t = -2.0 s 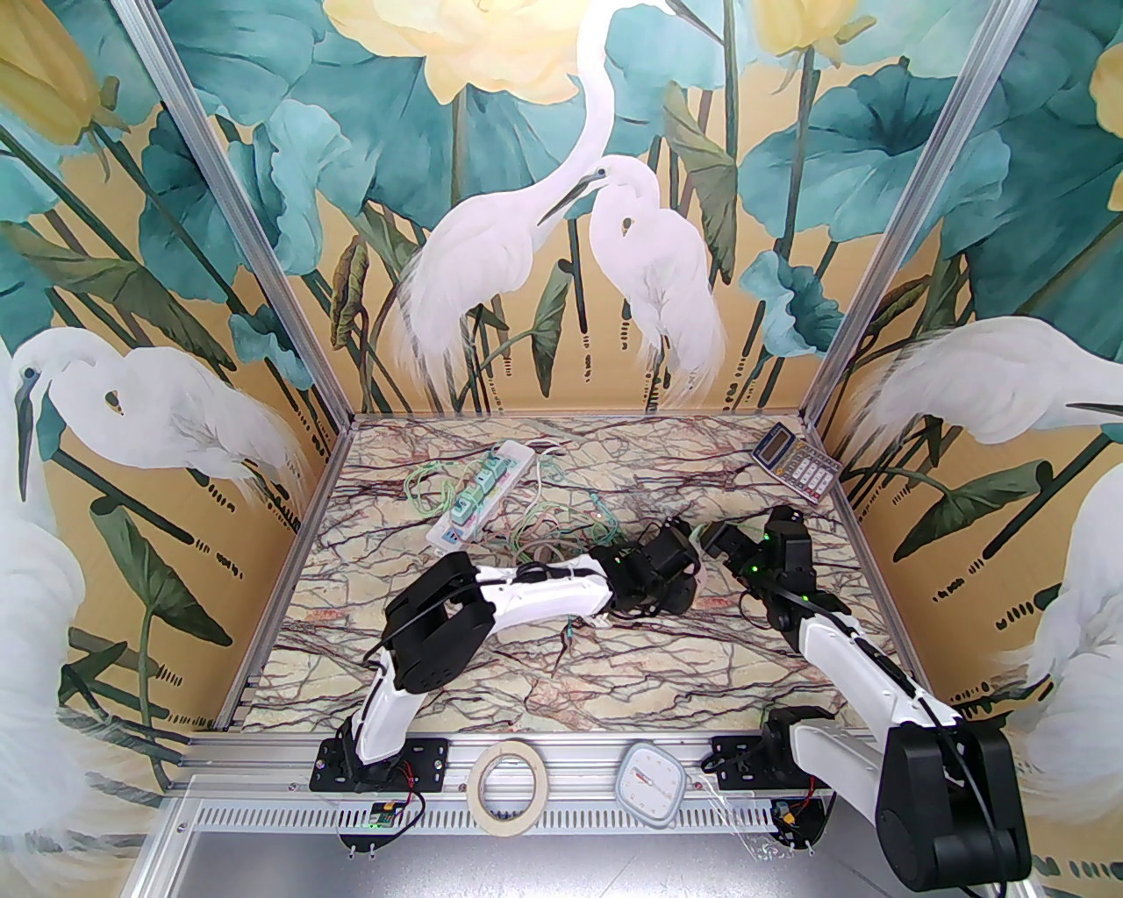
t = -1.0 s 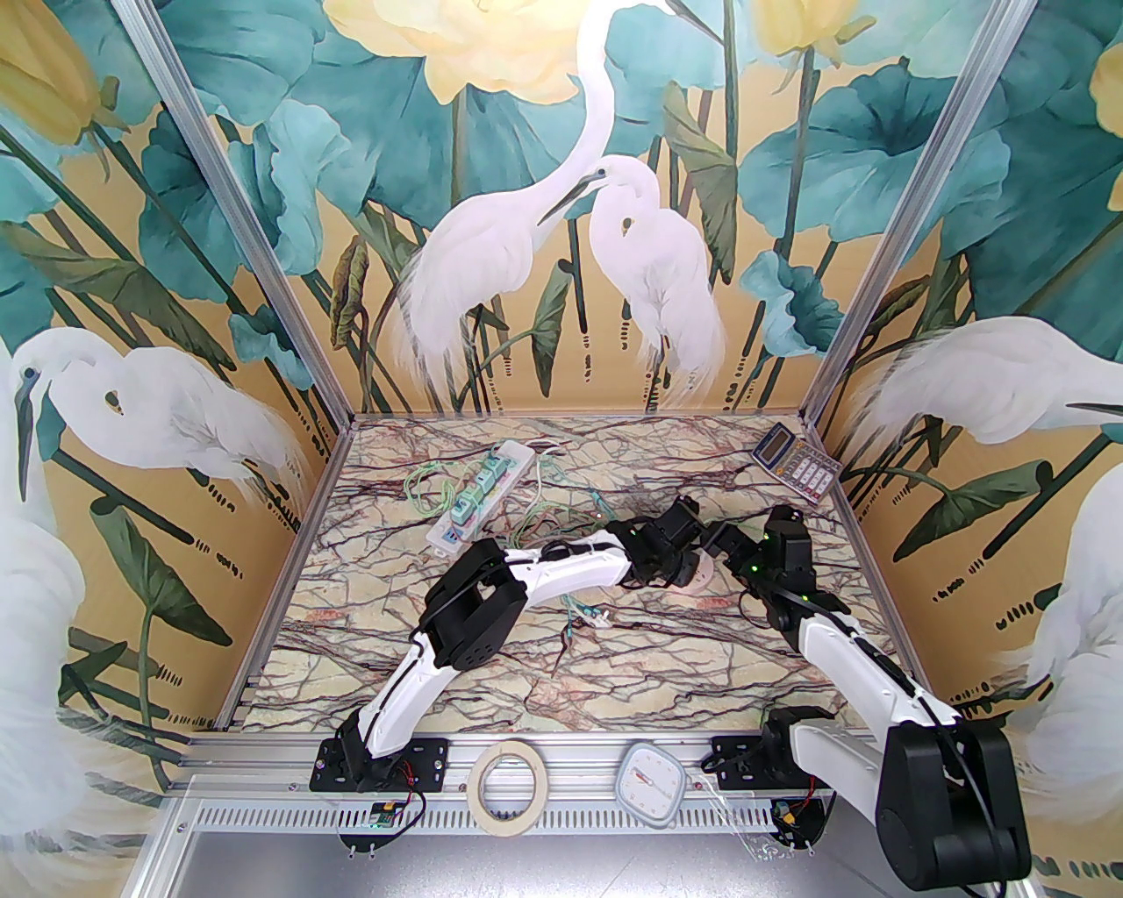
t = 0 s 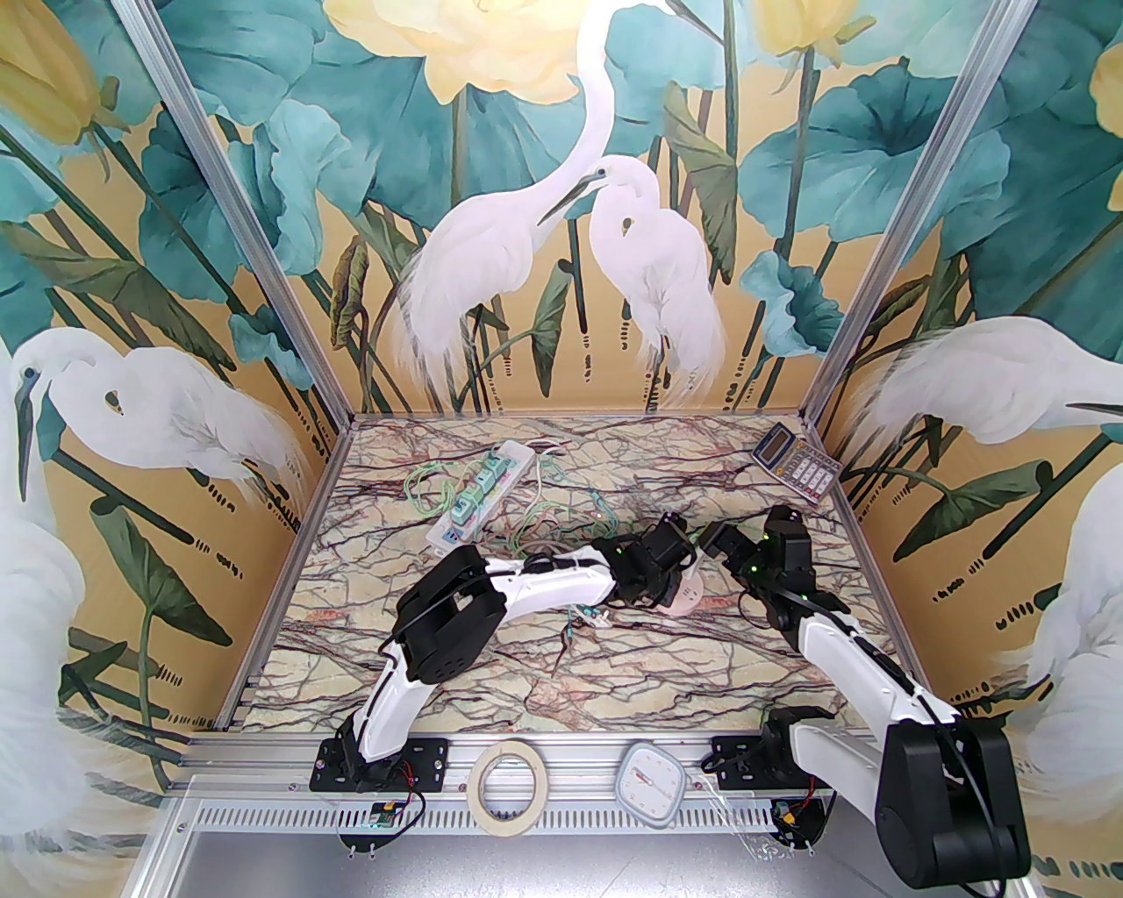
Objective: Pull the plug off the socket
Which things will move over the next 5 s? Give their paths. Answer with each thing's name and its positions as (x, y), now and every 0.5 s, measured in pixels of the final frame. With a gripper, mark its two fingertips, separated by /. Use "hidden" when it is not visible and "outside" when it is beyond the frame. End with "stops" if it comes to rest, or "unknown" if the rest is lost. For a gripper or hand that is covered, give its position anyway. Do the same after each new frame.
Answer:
round pink power socket: (677, 593) (677, 593) (676, 591) (675, 589) (674, 589) (677, 592) (675, 590) (674, 588) (665, 577) hidden (646, 576)
pale green-white plug: (693, 554) (691, 556) hidden hidden hidden hidden hidden (697, 554) (686, 545) hidden (658, 535)
left gripper: (670, 603)/(686, 570) (669, 603)/(684, 570) (667, 601)/(682, 568) (665, 598)/(681, 566) (664, 597)/(680, 566) (668, 602)/(684, 570) (668, 602)/(683, 570) (667, 602)/(683, 570) (658, 594)/(676, 563) (650, 592)/(665, 562) (639, 588)/(653, 558)
right gripper: (700, 545)/(714, 524) (693, 558)/(707, 535) (687, 559)/(701, 536) (682, 560)/(695, 537) (679, 563)/(691, 540) (684, 571)/(696, 548) (680, 586)/(693, 564) (677, 602)/(690, 579) (668, 586)/(680, 565) (663, 583)/(675, 562) (658, 581)/(669, 559)

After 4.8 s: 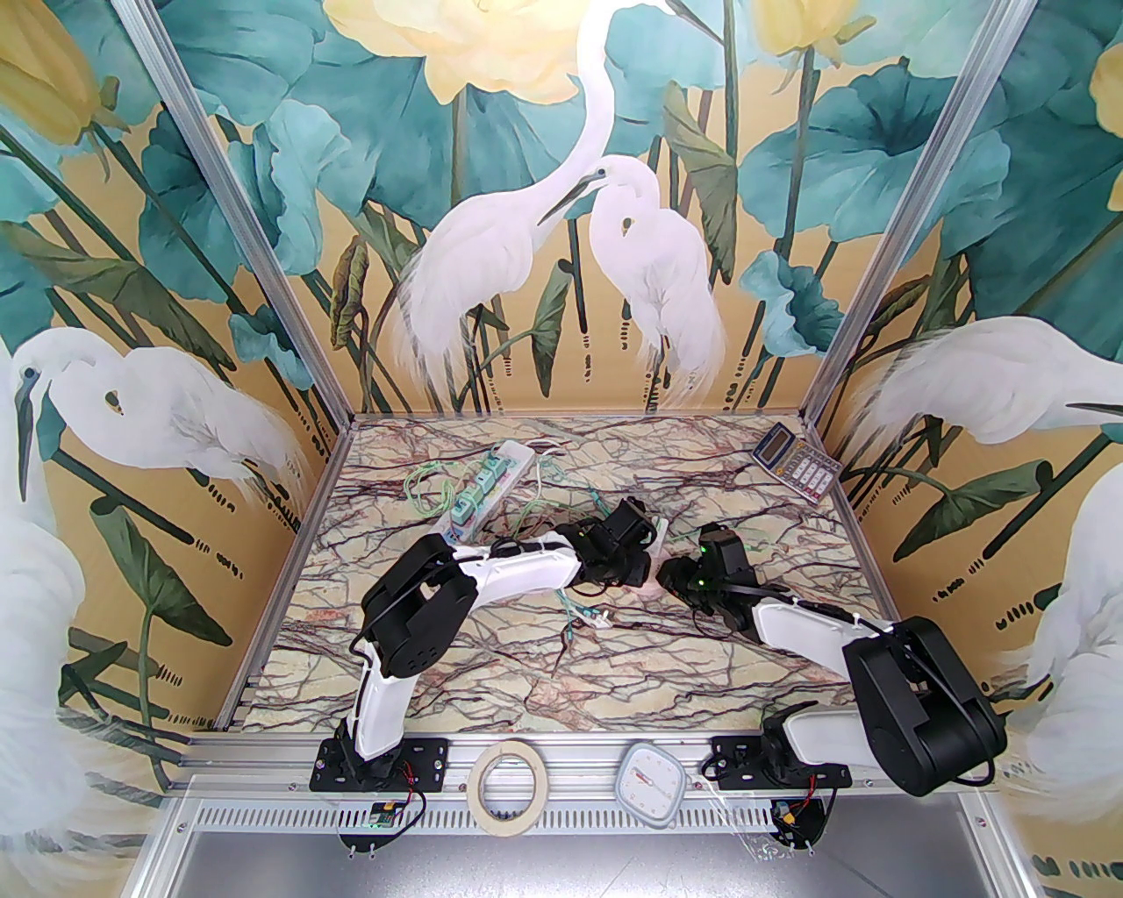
left gripper: (637, 584)/(649, 556) (642, 594)/(658, 562) (642, 595)/(660, 562) (654, 600)/(672, 565) (642, 584)/(654, 554) (653, 586)/(669, 552) (646, 579)/(662, 545) (644, 567)/(660, 537) (649, 566)/(665, 536) (645, 569)/(661, 537) (635, 560)/(649, 531)

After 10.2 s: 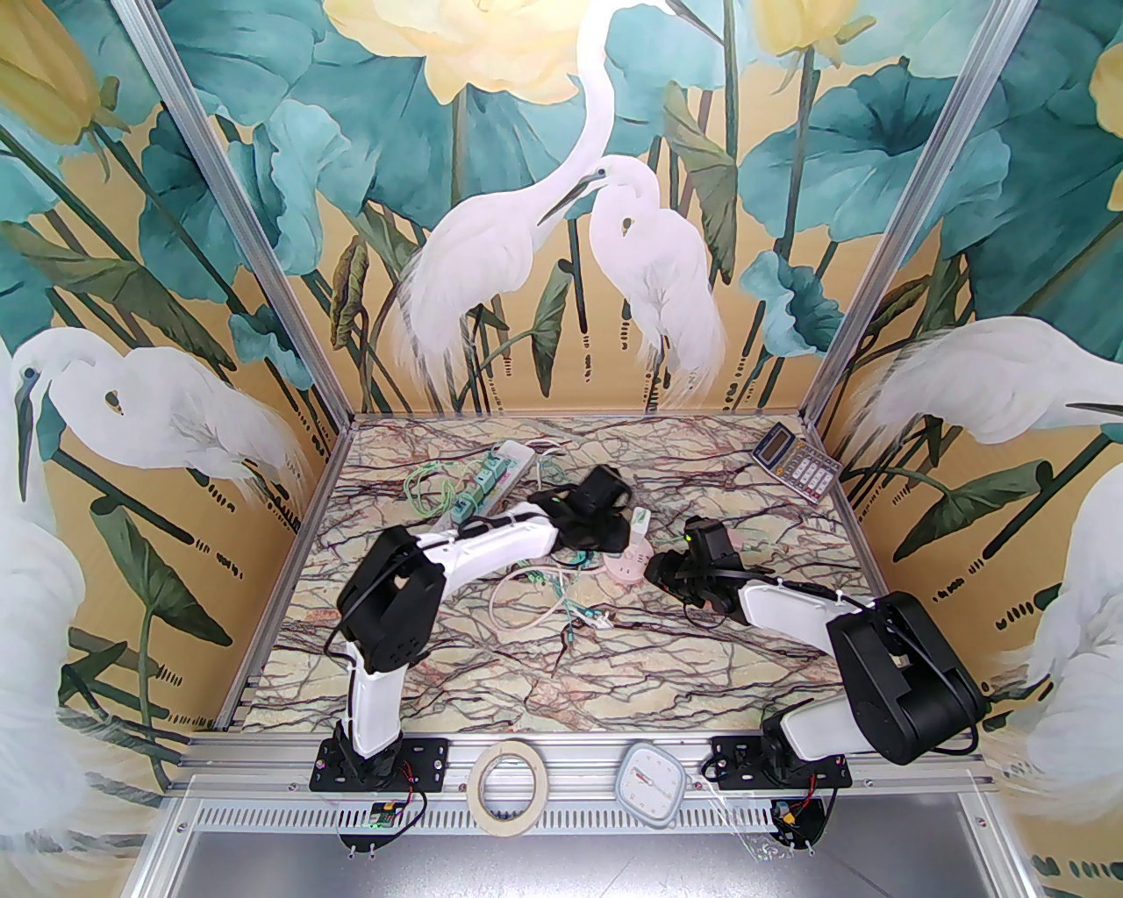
left gripper: (616, 551)/(628, 524) (638, 568)/(655, 537) (609, 545)/(622, 520) (605, 548)/(617, 521) (596, 531)/(607, 505) (620, 518)/(628, 493) (652, 506)/(657, 483) (657, 503)/(660, 479) (607, 534)/(610, 505) (571, 584)/(573, 552) (569, 582)/(571, 549)
right gripper: (644, 574)/(656, 552) (646, 576)/(657, 555) (648, 579)/(658, 558) (652, 573)/(663, 551) (679, 571)/(690, 546) (691, 574)/(702, 547) (694, 574)/(704, 547) (691, 574)/(701, 548) (671, 568)/(679, 542) (632, 543)/(643, 520) (627, 539)/(645, 525)

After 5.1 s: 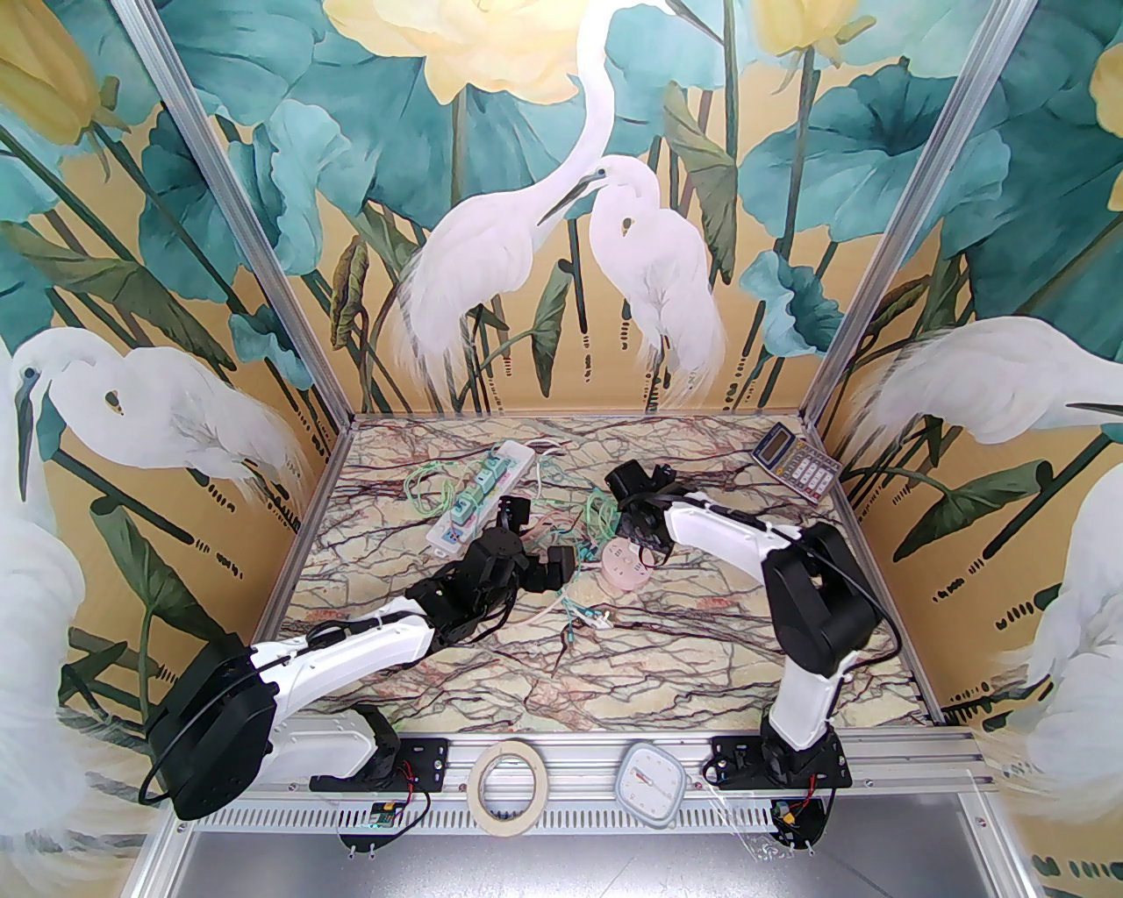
round pink power socket: (626, 565) (638, 570) (645, 576) (651, 580) (657, 585) (663, 593) (671, 594) (675, 589) (678, 591) (683, 595) (688, 601)
left gripper: (568, 582)/(570, 549) (576, 587)/(579, 555) (605, 583)/(609, 552) (623, 581)/(627, 551) (636, 586)/(640, 557) (647, 598)/(652, 570) (656, 597)/(661, 570) (659, 588)/(664, 562) (661, 590)/(667, 563) (665, 594)/(670, 567) (670, 600)/(675, 572)
right gripper: (626, 538)/(646, 526) (632, 541)/(651, 529) (638, 548)/(657, 537) (642, 553)/(661, 542) (645, 559)/(665, 548) (652, 567)/(671, 556) (660, 567)/(679, 556) (664, 561)/(684, 550) (667, 564)/(686, 553) (669, 569)/(689, 558) (674, 574)/(693, 562)

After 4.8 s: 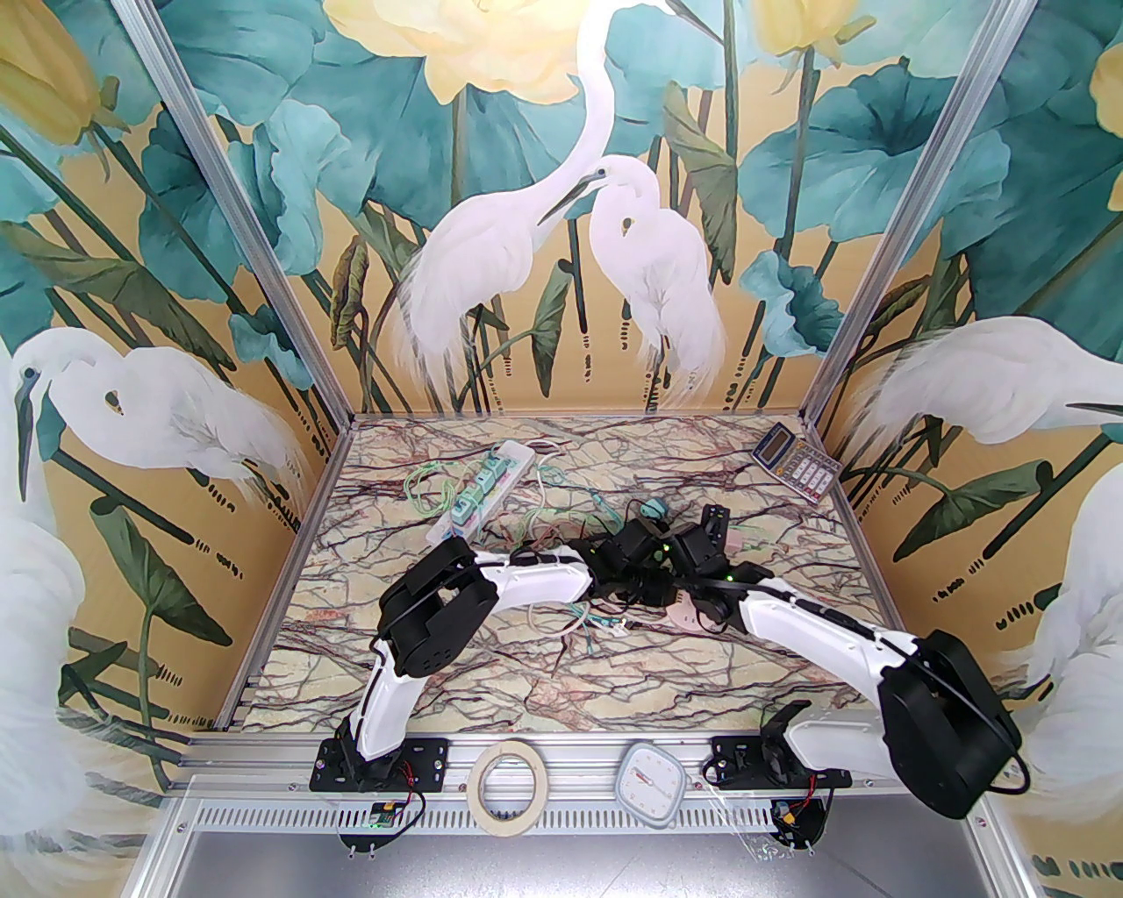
left gripper: (670, 603)/(676, 575) (669, 596)/(673, 568) (669, 595)/(673, 567) (669, 600)/(674, 572) (671, 601)/(676, 573) (673, 603)/(678, 575) (668, 601)/(673, 573) (658, 597)/(664, 570) (648, 593)/(655, 566) stops
right gripper: (672, 577)/(691, 565) (677, 568)/(696, 557) (675, 568)/(694, 557) (669, 574)/(688, 561) (671, 575)/(691, 563) (674, 576)/(694, 564) (673, 575)/(691, 561) (669, 571)/(685, 554) stops

